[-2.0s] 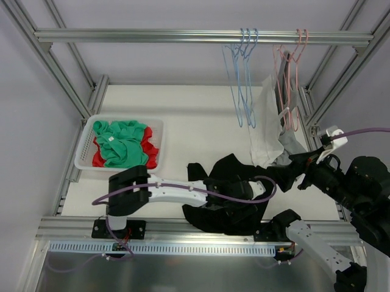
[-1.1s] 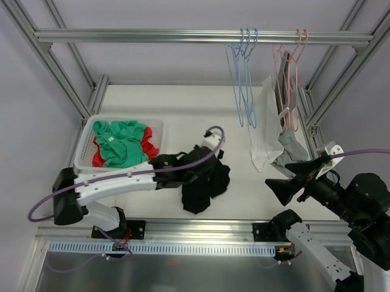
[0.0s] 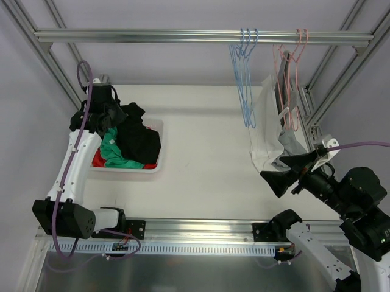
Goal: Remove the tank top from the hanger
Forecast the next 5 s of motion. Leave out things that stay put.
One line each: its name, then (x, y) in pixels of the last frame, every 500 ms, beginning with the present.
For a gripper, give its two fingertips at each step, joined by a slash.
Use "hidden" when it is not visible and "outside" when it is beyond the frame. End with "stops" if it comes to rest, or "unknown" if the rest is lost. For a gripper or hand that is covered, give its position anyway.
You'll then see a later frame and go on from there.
black tank top: (135, 135) (141, 145) stops
white tank top: (266, 127) (266, 127) (266, 127) (266, 127) (266, 127) (264, 125) (262, 126) (263, 139) (270, 166) (267, 185) (262, 187)
pink hanger: (286, 79) (286, 79) (286, 79) (286, 79) (284, 79) (280, 76) (276, 82) (281, 109) (294, 153) (301, 178) (297, 178)
robot's left gripper: (122, 117)/(123, 116) (130, 144)/(130, 144) (118, 143)/(129, 130) (112, 130)/(130, 117) (136, 148)/(155, 146) (140, 149)/(159, 150) (145, 149)/(162, 153) (169, 147)/(181, 160) (232, 122)/(246, 148) (260, 118)/(269, 135) (260, 119)/(267, 134)
robot's right gripper: (261, 171)/(280, 157) (256, 171)/(273, 158) (257, 143)/(280, 137) (278, 91)/(298, 91) (278, 88)/(287, 87) (280, 85)/(281, 85) (281, 76)/(282, 76) (285, 116)/(285, 116) (303, 174)/(304, 174) (316, 202)/(316, 201) (311, 198)/(311, 197)

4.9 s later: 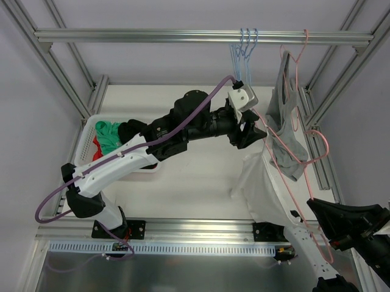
white tank top: (263, 187) (261, 188) (260, 189) (259, 188) (258, 187) (257, 187) (257, 187) (257, 187) (256, 187) (256, 187) (250, 182)
pink hanger: (297, 178) (295, 177) (294, 176) (293, 175) (291, 172) (291, 172) (290, 171) (290, 171) (290, 172) (288, 172) (281, 174)
robot's left gripper: (260, 119)/(267, 134) (258, 122)/(265, 137) (260, 125)/(264, 133) (258, 129)/(263, 138) (258, 131)/(261, 136) (258, 134)/(258, 134) (253, 134)/(253, 134) (253, 133)/(254, 136) (255, 136)/(255, 136) (251, 137)/(251, 137) (236, 123)/(237, 124)
robot's right gripper: (311, 198)/(312, 198) (310, 194)/(311, 194) (307, 195)/(308, 195) (308, 193)/(308, 193) (306, 190)/(306, 189) (306, 190)/(306, 189) (305, 189)/(306, 188) (305, 188)/(306, 188) (306, 188)/(306, 188) (305, 186)/(305, 186) (298, 191)/(298, 191)

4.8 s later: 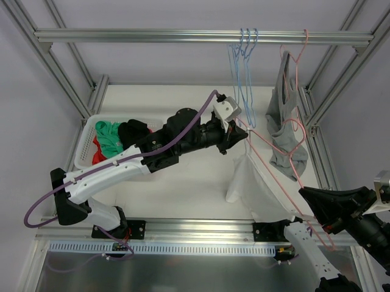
white tank top: (255, 187) (240, 173) (240, 183) (236, 191) (232, 195) (232, 195) (232, 195) (232, 195) (232, 195) (232, 195) (229, 194)
pink hanger: (286, 172) (270, 179) (258, 90) (255, 75) (246, 97) (227, 81) (230, 76) (241, 77) stops
blue hanger: (236, 77) (235, 77) (236, 77) (237, 77) (236, 77) (236, 77) (236, 77) (244, 77) stops
robot's left gripper: (248, 133)/(248, 133) (200, 111)/(200, 111) (201, 148)/(201, 148) (201, 176)/(201, 176) (177, 160)/(196, 171) (170, 164)/(189, 175) (170, 168)/(188, 180) (170, 169)/(188, 181) (180, 173)/(198, 186) (211, 183)/(226, 199) (227, 191)/(227, 191)
robot's right gripper: (303, 187)/(303, 187) (292, 199)/(293, 198) (275, 97)/(275, 96) (271, 110)/(271, 110) (255, 123)/(255, 122) (231, 87)/(231, 87) (230, 70)/(231, 70) (239, 84)/(239, 84) (230, 88)/(251, 92) (275, 157)/(296, 150) (273, 174)/(293, 162)

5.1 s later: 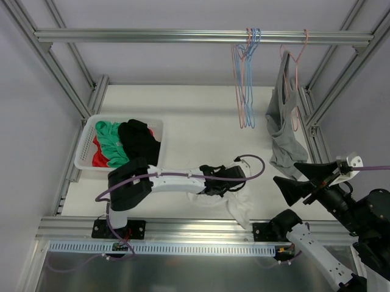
white tank top: (228, 193) (169, 113) (155, 128) (142, 142) (141, 140) stops
grey tank top: (286, 127) (286, 127) (286, 127) (286, 127) (286, 127) (286, 127) (286, 126) (284, 123) (283, 118) (280, 151) (273, 169)
pink hanger: (294, 79) (294, 79) (294, 79) (294, 79) (294, 79) (294, 79) (292, 78) (290, 77) (299, 81) (296, 149) (291, 172)
robot's left gripper: (220, 185)/(221, 185) (159, 111)/(159, 111) (126, 119)/(126, 119) (134, 146)/(134, 146) (120, 145)/(131, 134) (123, 127)/(144, 117) (137, 151)/(159, 150) (139, 151)/(160, 152) (156, 147)/(175, 153) (210, 133)/(222, 159) (259, 134)/(270, 152)
robot's right gripper: (275, 176)/(295, 163) (276, 175)/(297, 163) (273, 173)/(293, 161) (267, 174)/(286, 161) (262, 157)/(284, 148) (283, 96)/(310, 97) (285, 80)/(294, 80) (291, 78)/(292, 78) (300, 80)/(300, 80) (300, 159)/(300, 159) (303, 193)/(303, 193)

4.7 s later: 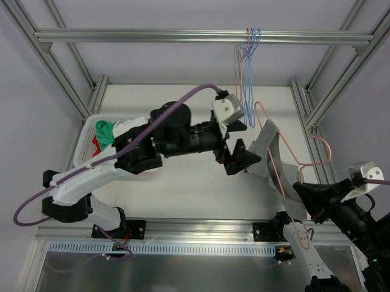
grey tank top: (275, 167) (271, 170) (265, 172) (222, 170) (214, 188) (210, 202) stops
pink hanger: (292, 170) (291, 173) (287, 175) (267, 185) (288, 126) (309, 96) (294, 98) (271, 72) (264, 76) (260, 77) (257, 77)
robot's left gripper: (247, 127)/(261, 157) (260, 135)/(265, 142) (240, 129)/(240, 129) (180, 102)/(181, 103) (202, 144)/(203, 144) (204, 169)/(205, 169) (192, 168)/(193, 168) (194, 178)/(195, 178) (177, 173)/(197, 184) (193, 181)/(211, 195) (198, 187)/(215, 202)
robot's right gripper: (297, 182)/(297, 182) (302, 190)/(302, 190) (296, 185)/(296, 185) (282, 202)/(282, 201) (282, 159)/(282, 159) (317, 119)/(317, 119) (284, 117)/(284, 117) (269, 71)/(269, 71) (262, 79)/(262, 79) (258, 80)/(258, 80) (248, 91)/(271, 92)

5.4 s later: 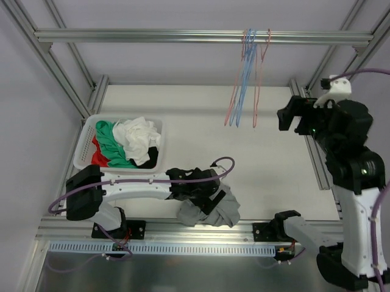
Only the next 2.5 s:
grey tank top: (210, 203) (212, 205) (167, 126) (112, 124) (115, 142) (113, 144)
robot's left gripper: (196, 192)/(212, 208) (208, 202)/(209, 203) (163, 132)/(166, 131) (99, 121)/(102, 119) (110, 148)/(112, 146) (98, 146)/(111, 130)
robot's right gripper: (279, 111)/(307, 111) (281, 142)/(308, 135) (277, 151)/(303, 142) (270, 151)/(294, 141) (261, 154)/(281, 143) (259, 154)/(279, 142)

